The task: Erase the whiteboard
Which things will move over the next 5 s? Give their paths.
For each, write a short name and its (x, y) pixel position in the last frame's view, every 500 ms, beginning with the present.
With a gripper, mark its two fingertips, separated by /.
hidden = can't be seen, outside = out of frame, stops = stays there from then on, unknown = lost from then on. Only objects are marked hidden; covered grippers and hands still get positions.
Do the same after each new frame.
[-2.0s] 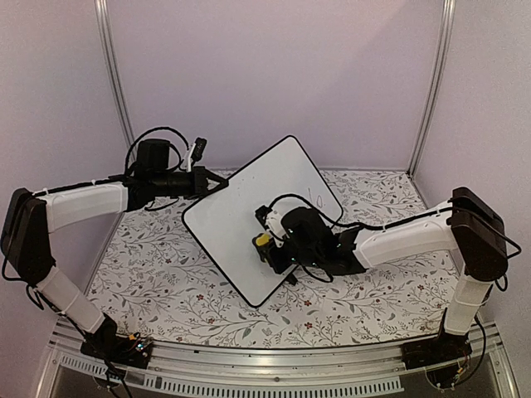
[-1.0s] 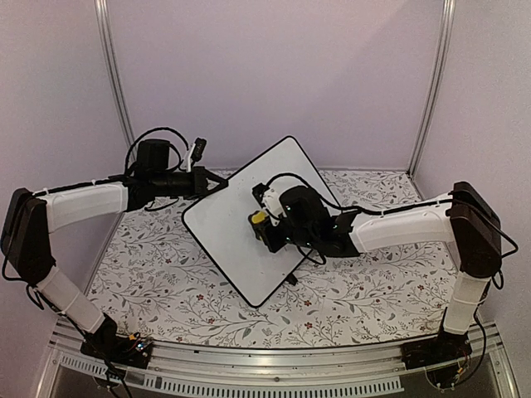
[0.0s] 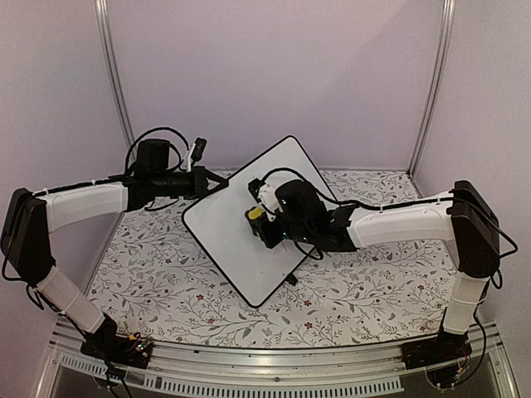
yellow and black eraser: (256, 221) (265, 231) (274, 241) (272, 228) (273, 230) (273, 227) (276, 229) (277, 228) (277, 227) (283, 235) (285, 236)
robot's right gripper: (253, 223)/(259, 218) (263, 235)/(269, 231) (270, 240)/(276, 236) (265, 219)/(271, 215) (269, 237)/(276, 233) (265, 217)/(271, 213) (269, 226)/(276, 222) (272, 229)/(278, 225) (266, 217)/(272, 213) (280, 239)/(287, 235) (280, 235)/(286, 231)

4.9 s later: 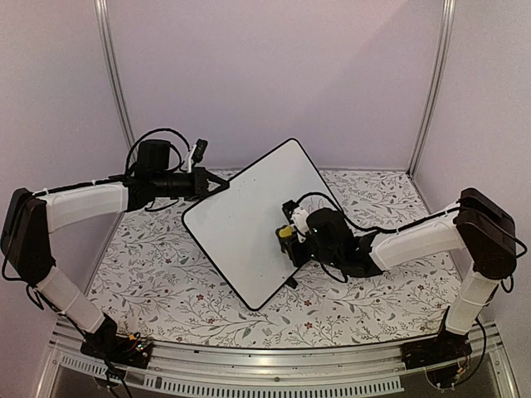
yellow and black eraser: (286, 239) (282, 228) (284, 229) (281, 224) (277, 220) (285, 236) (277, 217) (279, 217) (284, 223) (278, 213) (291, 228)
robot's right gripper: (282, 240)/(288, 236) (271, 215)/(277, 211) (281, 233)/(287, 229) (278, 226)/(284, 223) (269, 214)/(276, 211) (282, 238)/(288, 235) (263, 203)/(270, 200) (281, 227)/(288, 224) (280, 225)/(287, 222) (272, 212)/(279, 209) (287, 232)/(294, 228)

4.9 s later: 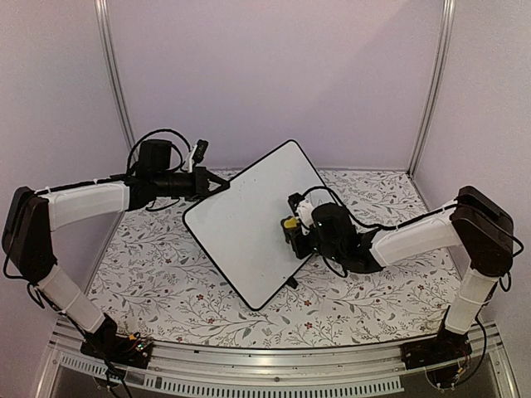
yellow and black eraser: (291, 230) (288, 220) (286, 214) (292, 222) (299, 232) (294, 213) (291, 208) (290, 215) (291, 220) (296, 226) (295, 216)
robot's left gripper: (228, 186)/(228, 185) (230, 186)/(232, 185) (229, 186)/(234, 185) (216, 180)/(232, 176) (162, 151)/(189, 145) (127, 190)/(154, 186) (120, 206)/(147, 204) (120, 197)/(148, 195) (110, 211)/(139, 207) stops
robot's right gripper: (287, 231)/(293, 227) (286, 225)/(292, 222) (282, 214)/(288, 211) (290, 229)/(297, 225) (296, 235)/(302, 232) (288, 209)/(294, 205) (287, 209)/(294, 205) (286, 217)/(292, 213) (285, 218)/(292, 215) (293, 229)/(299, 226) (289, 204)/(296, 201)

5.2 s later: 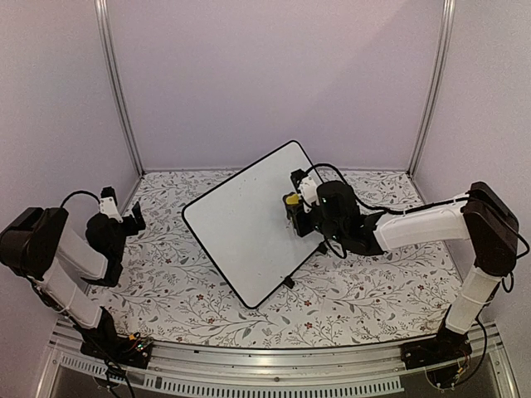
yellow and black eraser: (292, 206) (294, 219) (293, 216) (291, 219) (291, 225) (293, 230) (286, 219) (289, 224) (299, 232) (291, 197) (292, 207)
robot's left gripper: (109, 209)/(137, 204) (109, 209)/(137, 204) (109, 209)/(137, 204) (109, 209)/(137, 204) (109, 209)/(137, 204) (109, 209)/(137, 204) (109, 208)/(137, 204) (109, 208)/(137, 204) (109, 208)/(137, 204) (109, 172)/(138, 167) (157, 153)/(175, 150)
robot's right gripper: (289, 207)/(295, 203) (290, 219)/(297, 216) (289, 216)/(296, 213) (284, 213)/(291, 210) (285, 228)/(292, 225) (289, 229)/(296, 226) (278, 212)/(285, 209) (285, 224)/(292, 221) (295, 235)/(302, 232) (287, 198)/(294, 195) (288, 207)/(295, 205)

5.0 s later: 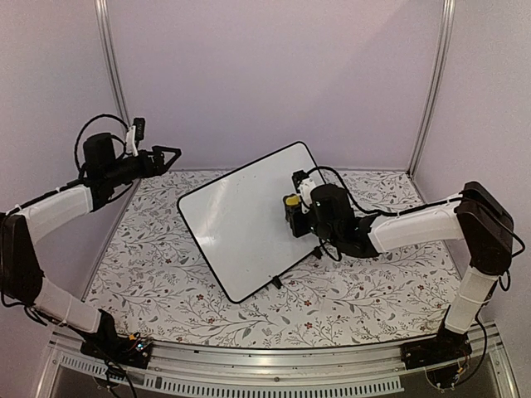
yellow and black eraser: (292, 207) (300, 219) (302, 216) (300, 207) (295, 199) (290, 205) (297, 220) (291, 214) (294, 220) (297, 226) (290, 233)
robot's left gripper: (162, 155)/(179, 152) (197, 172)/(205, 171) (206, 184)/(211, 184) (210, 189)/(212, 189) stops
robot's right gripper: (288, 208)/(295, 206) (296, 220)/(303, 217) (298, 216)/(305, 214) (296, 209)/(304, 207) (291, 198)/(298, 195) (286, 205)/(293, 203) (291, 221)/(298, 219) (286, 215)/(293, 212) (278, 203)/(285, 200) (293, 226)/(299, 224) (286, 234)/(293, 231)

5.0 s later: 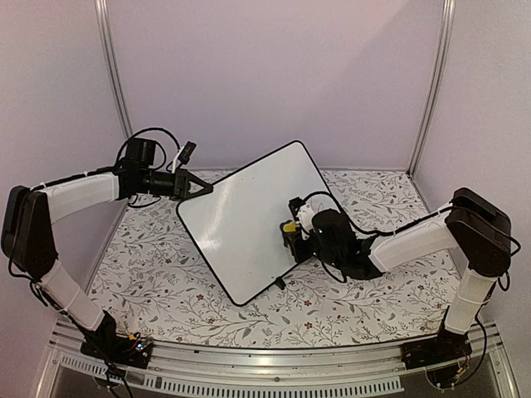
yellow and black eraser: (290, 234) (293, 244) (271, 259) (249, 275) (264, 257) (294, 233) (297, 222) (290, 201) (283, 206) (291, 209) (297, 210)
robot's right gripper: (284, 236)/(291, 232) (289, 244)/(296, 240) (281, 248)/(288, 244) (248, 274)/(254, 269) (264, 256)/(270, 252) (296, 232)/(302, 229) (298, 220)/(304, 217) (286, 201)/(292, 199) (279, 207)/(285, 205) (289, 210)/(295, 208) (296, 210)/(302, 209)

